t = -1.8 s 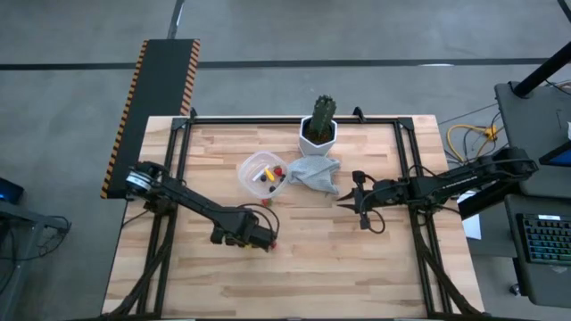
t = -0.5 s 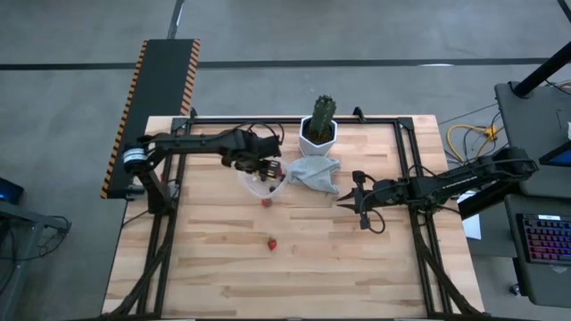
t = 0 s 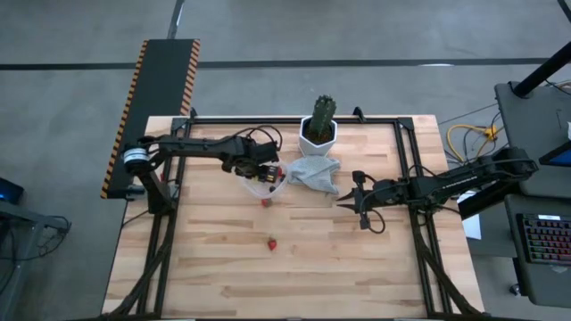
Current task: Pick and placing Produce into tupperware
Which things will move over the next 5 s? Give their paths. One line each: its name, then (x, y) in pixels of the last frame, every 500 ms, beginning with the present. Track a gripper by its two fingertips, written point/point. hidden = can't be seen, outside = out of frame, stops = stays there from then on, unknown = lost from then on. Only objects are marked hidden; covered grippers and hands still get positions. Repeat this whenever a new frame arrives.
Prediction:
robot's left gripper: (254, 173)/(263, 175) (251, 175)/(262, 178) (260, 171)/(271, 175) (277, 185)/(288, 190) (272, 225)/(284, 228) (267, 240)/(281, 243) stops

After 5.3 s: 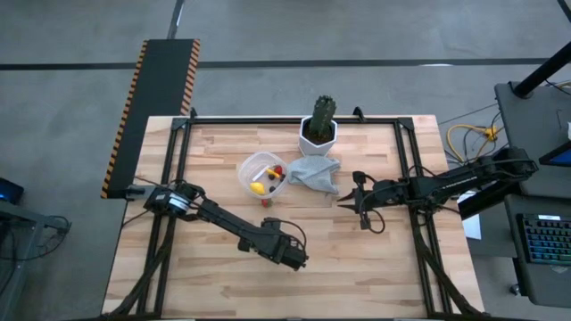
robot's left gripper: (269, 244)/(275, 245) (264, 239)/(270, 241) (260, 207)/(266, 209) (261, 172)/(266, 175) (260, 168)/(265, 171) (258, 171)/(264, 174) (260, 168)/(267, 173) (278, 183)/(282, 192) (276, 197)/(276, 207) stops

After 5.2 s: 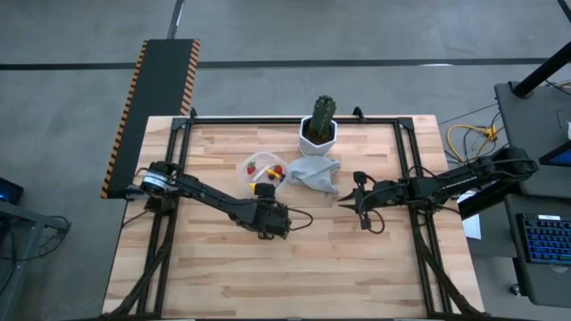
robot's left gripper: (275, 202)/(275, 211) (274, 201)/(275, 209) (275, 204)/(275, 205) (278, 205)/(278, 205) (289, 202)/(289, 202) (284, 185)/(284, 185) (275, 172)/(275, 172) (270, 173)/(270, 173) (271, 172)/(272, 177) (307, 175)/(306, 185) (271, 175)/(271, 183)
robot's right gripper: (338, 205)/(338, 202) (338, 205)/(338, 202) (338, 205)/(338, 202) (338, 205)/(338, 202) (338, 205)/(338, 202) (338, 205)/(338, 202) (338, 205)/(338, 202) (338, 205)/(338, 202) (338, 205)/(338, 202) (334, 201)/(334, 198) (345, 188)/(344, 185)

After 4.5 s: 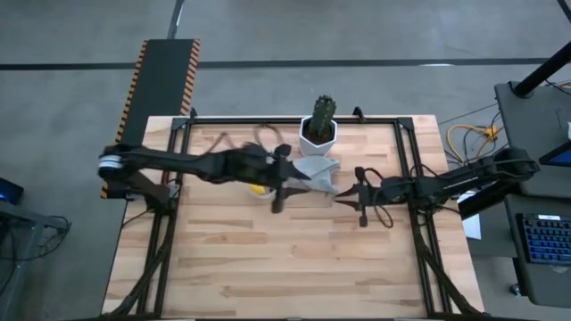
robot's left gripper: (307, 175)/(306, 185) (271, 175)/(271, 183) (222, 167)/(222, 167) (204, 167)/(204, 167) (204, 175)/(204, 175) (213, 177)/(213, 177) (222, 176)/(222, 176) stops
robot's right gripper: (334, 201)/(334, 198) (345, 188)/(344, 185) (363, 182)/(363, 182) (372, 182)/(372, 182) (366, 175)/(366, 175) (366, 175)/(366, 175) (365, 175)/(365, 175) (362, 182)/(362, 182) stops

